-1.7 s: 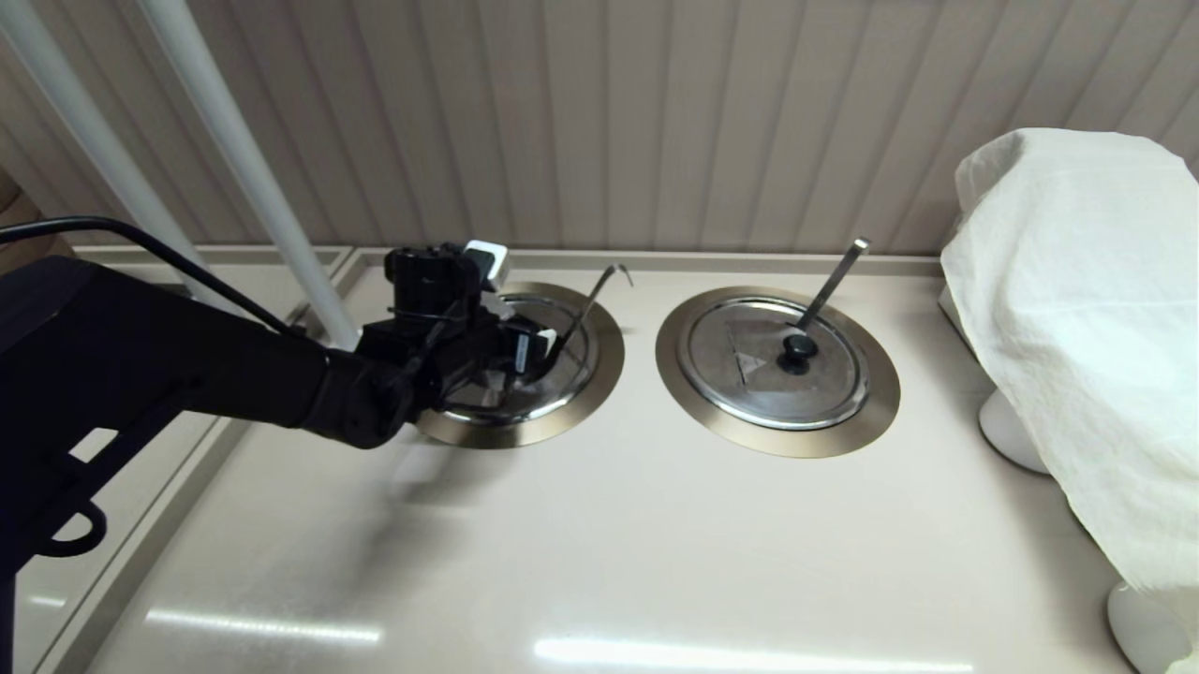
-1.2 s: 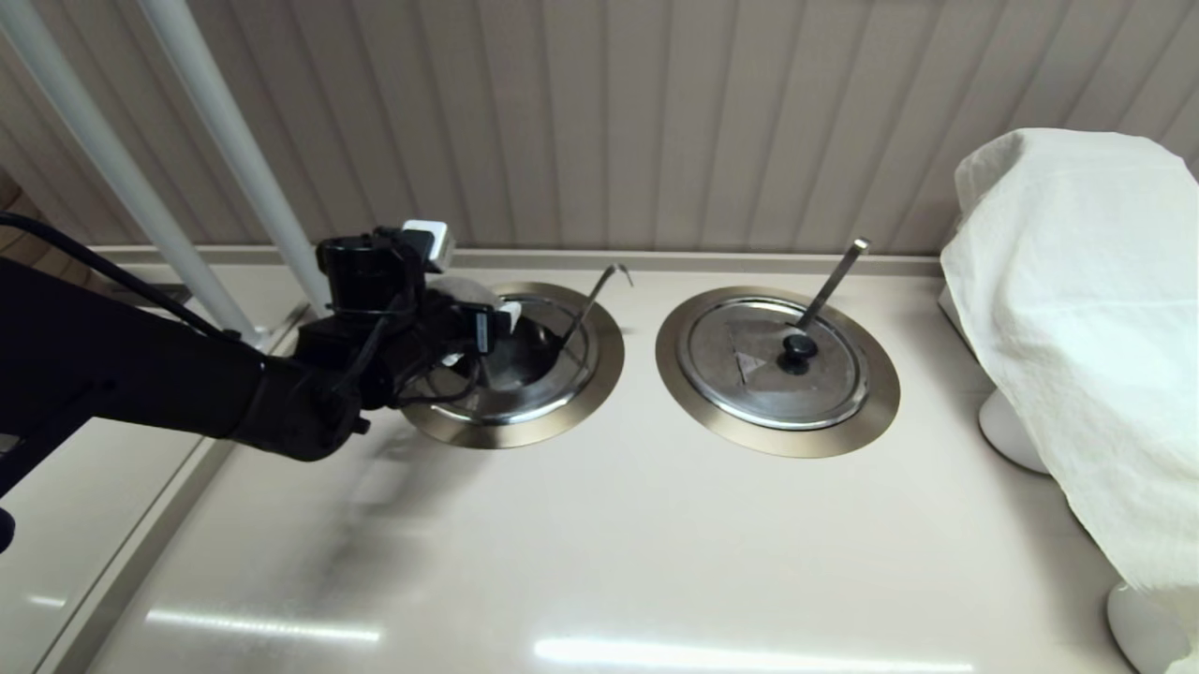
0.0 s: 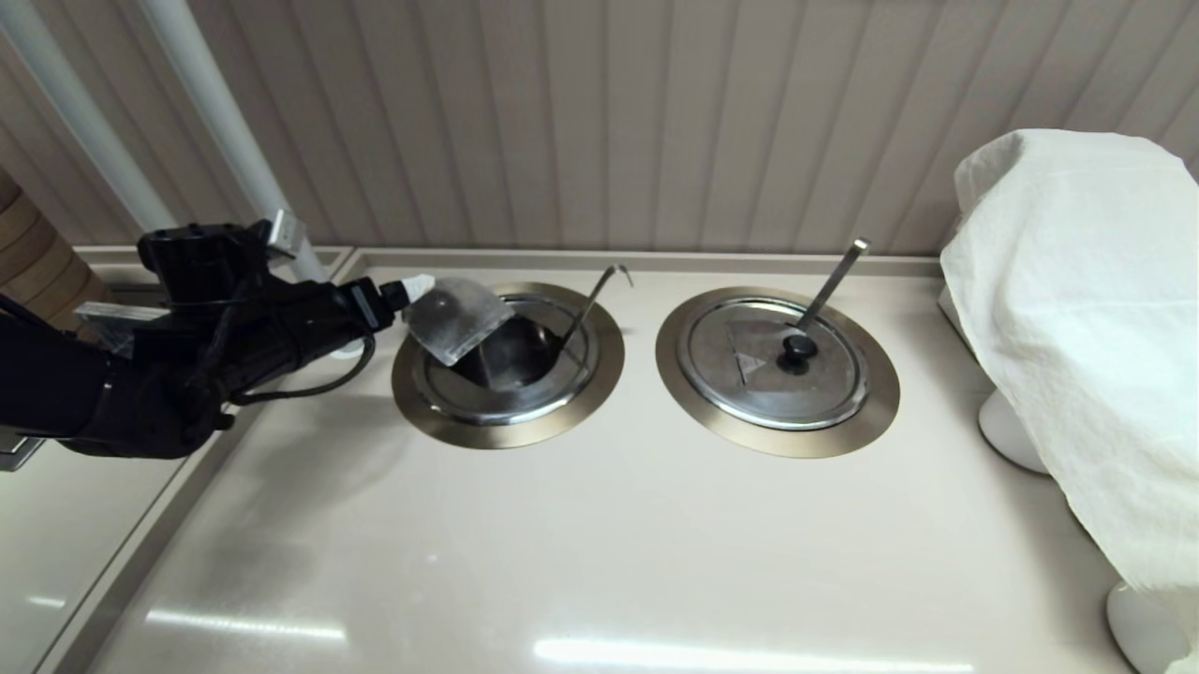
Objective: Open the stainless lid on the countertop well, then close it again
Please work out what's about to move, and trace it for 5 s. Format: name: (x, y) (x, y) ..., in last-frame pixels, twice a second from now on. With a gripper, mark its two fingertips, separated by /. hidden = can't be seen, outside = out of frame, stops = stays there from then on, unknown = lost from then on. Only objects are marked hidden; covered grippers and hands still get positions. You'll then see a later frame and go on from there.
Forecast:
robot's left gripper: (371, 302)/(433, 279) (375, 322)/(433, 297) (382, 341)/(435, 317) (397, 347)/(446, 321) (398, 338)/(447, 313) (397, 334)/(447, 310) (400, 332)/(450, 308) (402, 328)/(452, 304) (408, 326)/(458, 302) (409, 321)/(459, 297) (420, 315)/(470, 290)

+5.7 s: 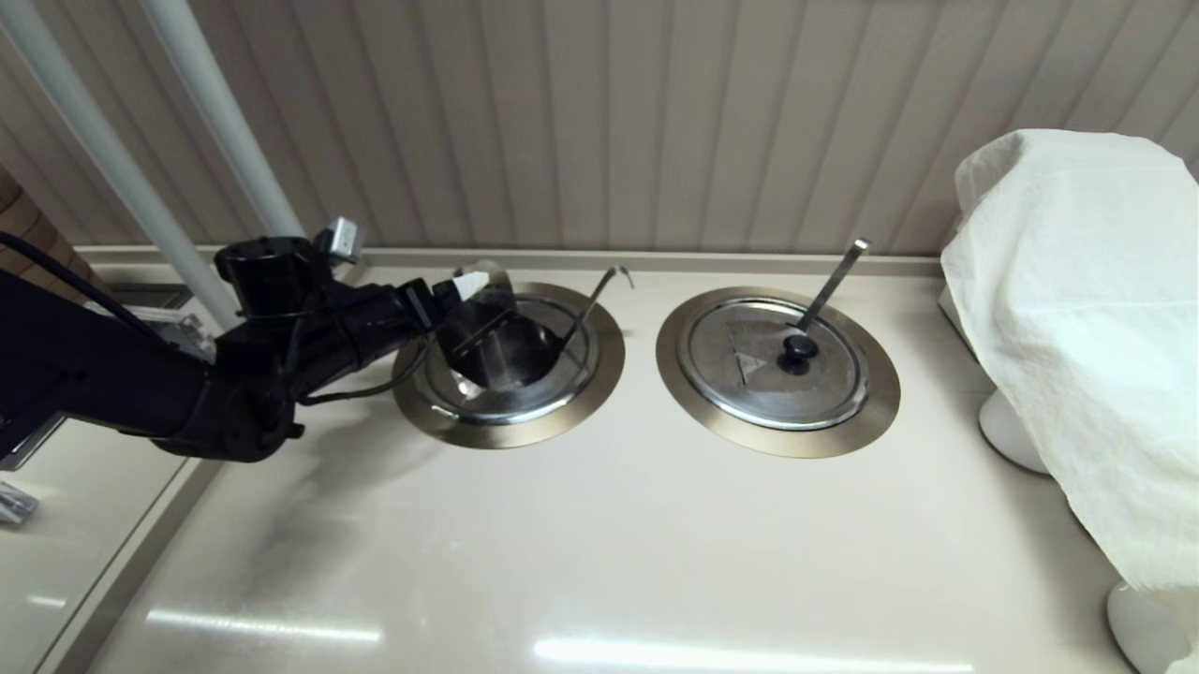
hinged stainless lid with black knob: (472, 313) (501, 340) (513, 354) stops
robot's left gripper: (439, 300)/(491, 275) (457, 299)/(511, 275) (460, 298)/(515, 275) (445, 283)/(508, 269) (274, 207)/(308, 206) outside outside outside outside outside outside

